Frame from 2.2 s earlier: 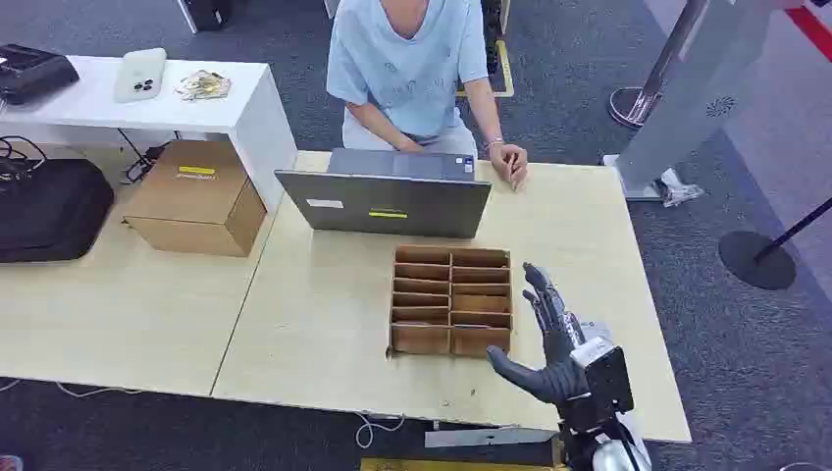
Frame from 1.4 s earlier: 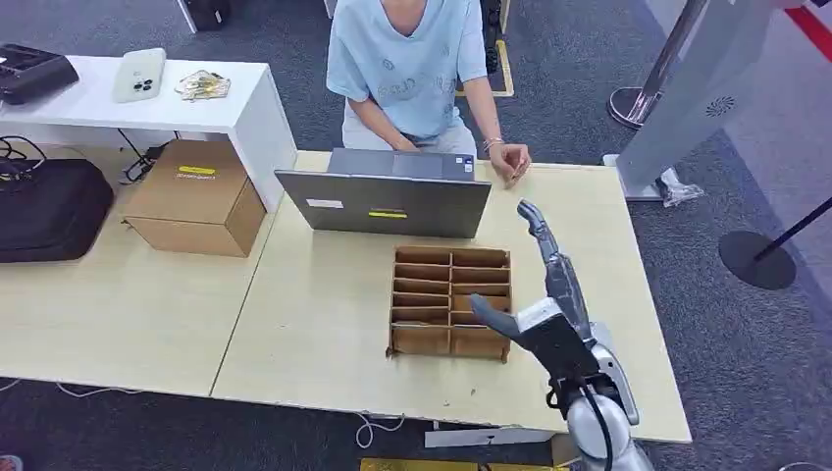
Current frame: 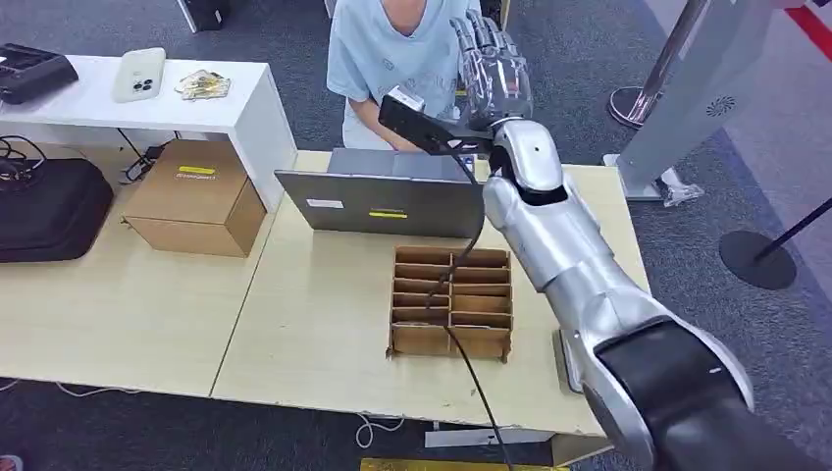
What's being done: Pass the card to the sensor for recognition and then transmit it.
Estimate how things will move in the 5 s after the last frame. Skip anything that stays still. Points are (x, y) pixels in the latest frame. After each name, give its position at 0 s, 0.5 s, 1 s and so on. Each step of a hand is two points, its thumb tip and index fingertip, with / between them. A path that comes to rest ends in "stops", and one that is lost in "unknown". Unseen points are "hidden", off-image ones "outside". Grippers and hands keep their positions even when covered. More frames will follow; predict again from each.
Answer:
gold printed card: hidden (482, 102) (485, 104) (489, 105) (496, 94) (497, 70) (495, 52) (520, 75) (570, 126) (620, 170) (644, 219)
robot hand: (439, 122)/(455, 21) (462, 117)/(485, 45) (474, 115)/(499, 58) (484, 111)/(501, 77) (494, 101)/(506, 81) (495, 73)/(506, 52) (497, 50)/(511, 27) (529, 67)/(537, 49) (582, 118)/(583, 102) (631, 164)/(632, 148) (654, 211)/(655, 198)
human hand on the right: outside (477, 96)/(490, 100) (475, 105)/(488, 111) (476, 109)/(489, 116) (479, 104)/(491, 108) outside (497, 160)/(503, 172) stops

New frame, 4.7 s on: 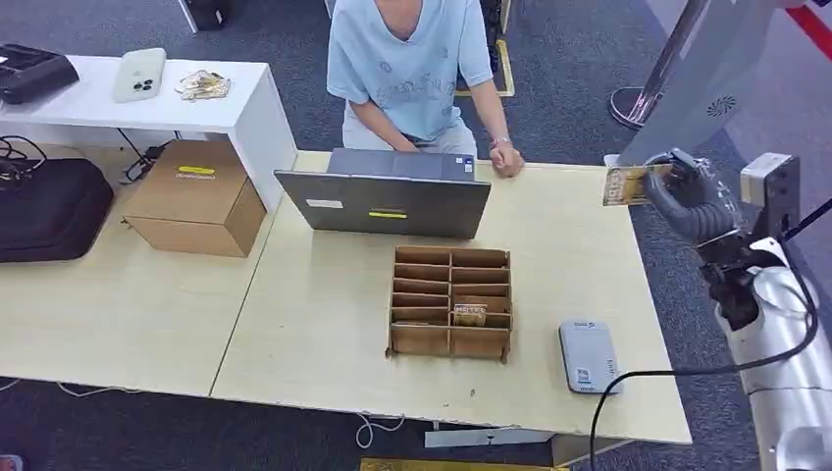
gold printed card: (638, 185) (648, 241) (657, 292) (633, 316) (616, 325) (607, 332) (594, 344) (602, 349) (614, 321) (626, 293) (610, 227)
robot hand: (649, 177)/(650, 163) (658, 234)/(658, 221) (666, 285)/(664, 274) (642, 308)/(640, 297) (624, 319)/(623, 307) (615, 327)/(615, 315) (602, 337)/(602, 325) (608, 341)/(610, 331) (621, 315)/(622, 304) (634, 290)/(635, 277) (614, 224)/(615, 211)

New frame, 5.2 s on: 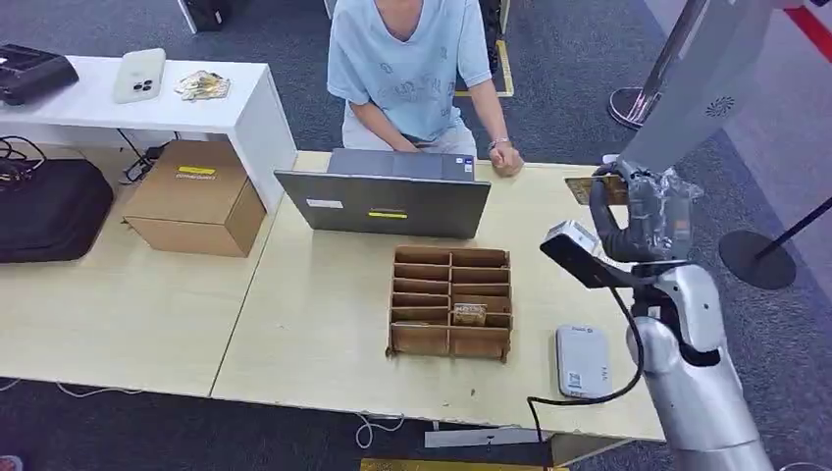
gold printed card: (597, 190) (524, 117) (466, 90) (449, 95) hidden hidden hidden (450, 113) (461, 123) (481, 139) (500, 155)
robot hand: (597, 186)/(599, 173) (521, 115)/(529, 97) (461, 86)/(465, 68) (440, 91)/(444, 73) (439, 101)/(440, 83) (438, 112)/(436, 92) (442, 118)/(437, 88) (449, 120)/(461, 55) (487, 138)/(513, 55) (545, 166)/(573, 89) (603, 195)/(633, 123)
human hand on the right: (497, 159)/(503, 170) (497, 159)/(503, 170) (497, 160)/(503, 170) outside outside (451, 107)/(459, 115) (450, 107)/(458, 116) (447, 117)/(458, 130) (457, 131)/(469, 146) (477, 146)/(486, 158) (497, 161)/(504, 169)

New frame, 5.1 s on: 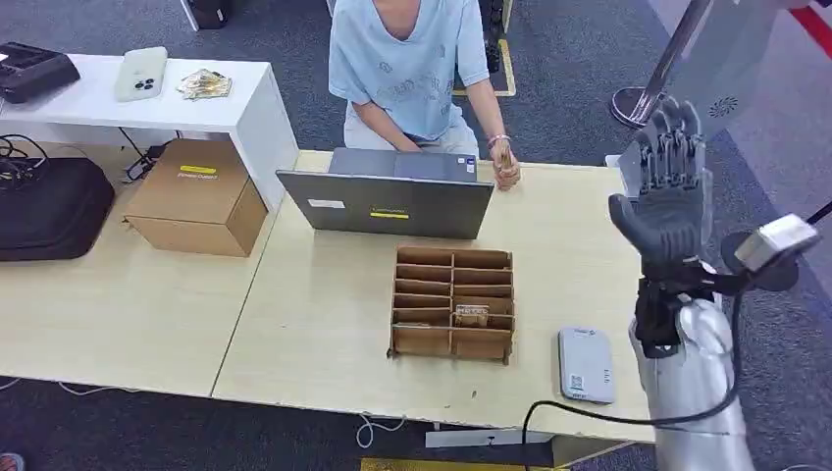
robot hand: (615, 200)/(645, 130) (579, 276)/(622, 200) (543, 351)/(599, 271) (533, 356)/(564, 271) (523, 353)/(549, 271) (514, 348)/(540, 271) (507, 351)/(530, 275) (502, 356)/(519, 281) (495, 356)/(510, 283) (489, 353)/(502, 282) (482, 351)/(494, 281)

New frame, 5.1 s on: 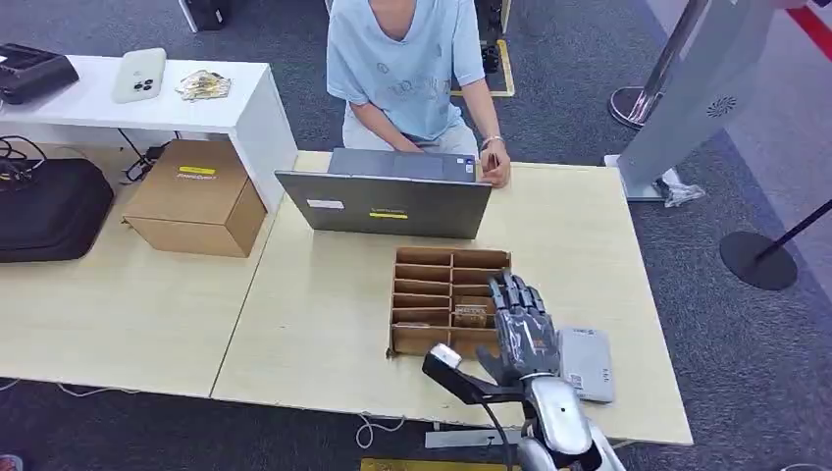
gold printed card: (469, 315) (469, 315) (469, 315) (468, 320) (467, 321) (468, 323) (469, 325) (471, 323) (473, 318) (472, 313) (473, 297)
gold printed card: (411, 325) (411, 325) (411, 325) (413, 317) (413, 315) (414, 315) (416, 313) (420, 307) stops
robot hand: (481, 350)/(493, 281) (473, 349)/(480, 282) (468, 336)/(476, 294) (469, 330)/(473, 305) (468, 327)/(471, 309) (470, 329)/(473, 313) (471, 331)/(474, 314) (471, 327)/(475, 311) (471, 322)/(477, 305) (470, 319)/(476, 300) (469, 301)/(476, 285)

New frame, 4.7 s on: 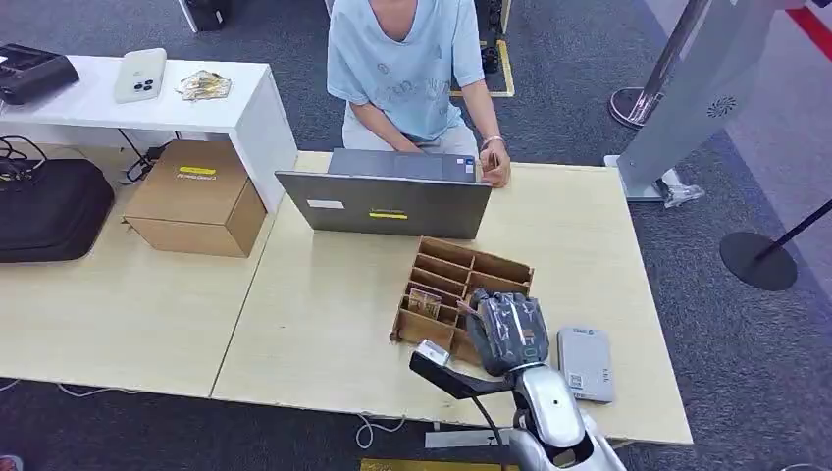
gold printed card: (472, 311) (474, 288) (478, 269) (445, 232) (399, 152) (386, 139) (393, 137) (400, 125) (403, 125) (406, 124) (411, 122)
robot hand: (469, 317)/(476, 299) (469, 290)/(476, 276) (473, 280)/(481, 267) (441, 243)/(449, 229) (398, 161)/(403, 142) (389, 144)/(383, 121) (395, 142)/(389, 117) (402, 131)/(400, 104) (403, 132)/(399, 100) (406, 133)/(393, 85) (410, 138)/(390, 60)
human hand on the right: (487, 164)/(493, 170) (487, 164)/(493, 170) (487, 164)/(493, 170) (487, 164)/(493, 170) (487, 164)/(493, 170) (487, 164)/(494, 170) (494, 159)/(505, 166) (476, 144)/(488, 150) (425, 119)/(429, 129) (415, 124)/(417, 139) (412, 127)/(415, 142)

